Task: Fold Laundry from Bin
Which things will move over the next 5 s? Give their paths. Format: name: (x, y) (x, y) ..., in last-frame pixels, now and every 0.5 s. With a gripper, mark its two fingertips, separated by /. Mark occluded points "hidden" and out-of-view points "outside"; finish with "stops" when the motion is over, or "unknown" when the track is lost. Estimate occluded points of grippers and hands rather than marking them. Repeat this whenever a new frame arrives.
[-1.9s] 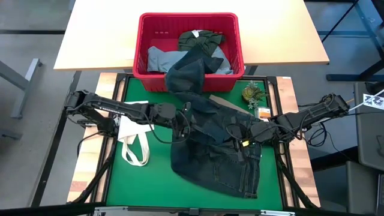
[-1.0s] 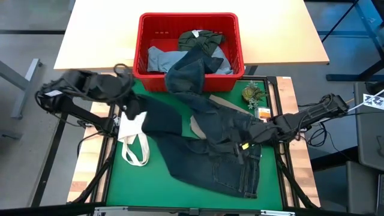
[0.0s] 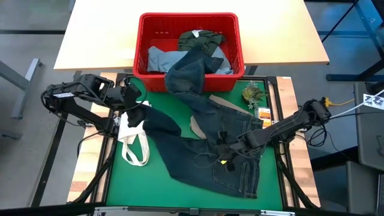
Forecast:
dark blue jeans: (203, 130) (203, 130) (203, 130) (206, 129) (209, 127) (211, 127) (211, 127) (211, 127) (211, 127) (209, 129) (206, 132)
left gripper: (134, 121)/(137, 120) (134, 121)/(137, 120) (134, 121)/(137, 120) (133, 126)/(135, 125) (132, 131)/(134, 129) (135, 137)/(137, 135) (140, 141)/(142, 139) (139, 142)/(140, 140) stops
right gripper: (217, 154)/(214, 143) (220, 152)/(217, 144) (221, 148)/(220, 146) (225, 147)/(224, 144) (230, 145)/(229, 143) (232, 144)/(231, 141) (228, 154)/(225, 145) (221, 187)/(214, 178) (206, 182)/(199, 173) (207, 179)/(202, 172) (219, 178)/(216, 175)

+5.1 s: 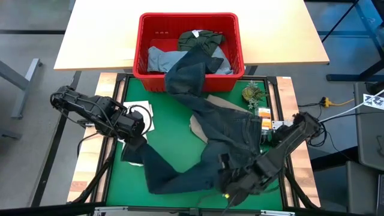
left gripper: (136, 143)/(138, 141) (139, 148)/(142, 146) (135, 149)/(145, 145) (135, 151)/(146, 146) (133, 156)/(145, 150) (137, 163)/(148, 156) (148, 170)/(157, 163) (154, 171)/(161, 165) (155, 169)/(159, 167) (148, 161)/(150, 159) (130, 148)/(132, 146)
right gripper: (221, 178)/(219, 176) (229, 167)/(227, 164) (227, 163)/(225, 160) (227, 163)/(225, 160) (227, 163)/(225, 160) (227, 163)/(225, 160) (227, 163)/(225, 160) (227, 163)/(225, 160) (227, 163)/(225, 161) (225, 165)/(224, 162) (222, 168)/(220, 166)

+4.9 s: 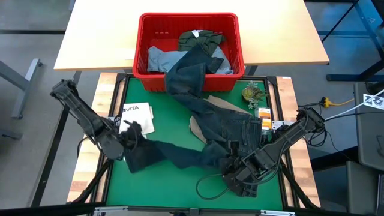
dark blue jeans: (206, 128) (205, 132) (204, 137) stops
left gripper: (130, 146)/(132, 145) (131, 152)/(133, 151) (132, 157)/(134, 155) (132, 157)/(134, 155) (132, 157)/(134, 155) (133, 157)/(135, 155) (133, 156)/(135, 154) (133, 155)/(136, 153) (133, 155)/(136, 153) (131, 155)/(137, 150) (127, 154)/(137, 147)
right gripper: (225, 166)/(223, 163) (209, 179)/(208, 177) (196, 191)/(194, 189) (195, 193)/(191, 189) (209, 190)/(202, 182) (240, 193)/(232, 186) (250, 189)/(244, 185) (254, 183)/(251, 181) (255, 187)/(249, 182) (254, 190)/(245, 185) (251, 194)/(241, 188)

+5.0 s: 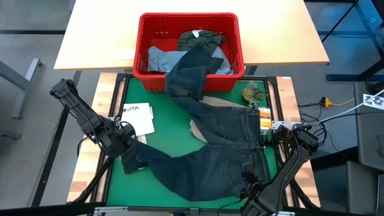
left gripper: (127, 154)/(137, 147) (129, 160)/(139, 152) (129, 164)/(138, 155) (130, 164)/(138, 156) (132, 161)/(136, 157) (133, 161)/(135, 159) (133, 161)/(135, 159) (131, 161)/(133, 159) (127, 160)/(129, 158) (123, 154)/(124, 151) (117, 145)/(118, 143)
right gripper: (251, 194)/(241, 188) (249, 195)/(239, 190) (246, 195)/(236, 190) (244, 195)/(235, 190) (244, 195)/(235, 190) (244, 195)/(235, 190) (244, 195)/(235, 190) (244, 195)/(235, 190) (243, 195)/(233, 189) (234, 194)/(226, 187) (214, 184)/(208, 175)

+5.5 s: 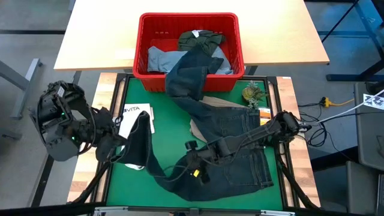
left gripper: (112, 136)/(113, 133) (111, 133)/(112, 130) (111, 133)/(112, 130) (111, 133)/(112, 130) (112, 133)/(113, 130) (112, 133)/(113, 130) (119, 163)/(120, 160) (127, 169)/(128, 167) (130, 170)/(131, 168) (131, 166)/(133, 163) (136, 161)/(137, 159)
right gripper: (187, 167)/(182, 157) (199, 172)/(194, 162) (190, 176)/(185, 166) (184, 174)/(179, 164) (181, 164)/(177, 155) (179, 167)/(176, 160) (172, 148)/(170, 140) (176, 143)/(175, 135) (178, 156)/(176, 147) (183, 163)/(180, 155) (188, 155)/(187, 153)

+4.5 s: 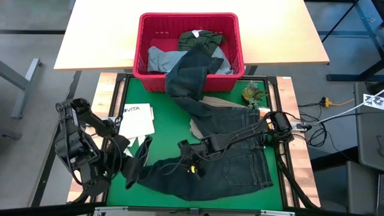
dark blue jeans: (205, 139) (206, 138) (205, 128) (206, 126) stops
left gripper: (131, 166)/(133, 163) (136, 161)/(137, 159) (137, 156)/(138, 154) (142, 157)/(143, 154) (163, 160)/(164, 157) (183, 163)/(185, 160) (203, 166)/(205, 163) (190, 166)/(195, 159) (176, 167)/(184, 157) (163, 173)/(174, 165) (159, 175)/(170, 168)
right gripper: (183, 163)/(180, 155) (188, 155)/(187, 153) (191, 136)/(190, 133) (191, 130)/(190, 128) (205, 130)/(203, 126) (218, 130)/(217, 124) (232, 130)/(230, 122) (236, 150)/(232, 141) (236, 167)/(231, 158) (221, 172)/(216, 163) (212, 169)/(206, 160)

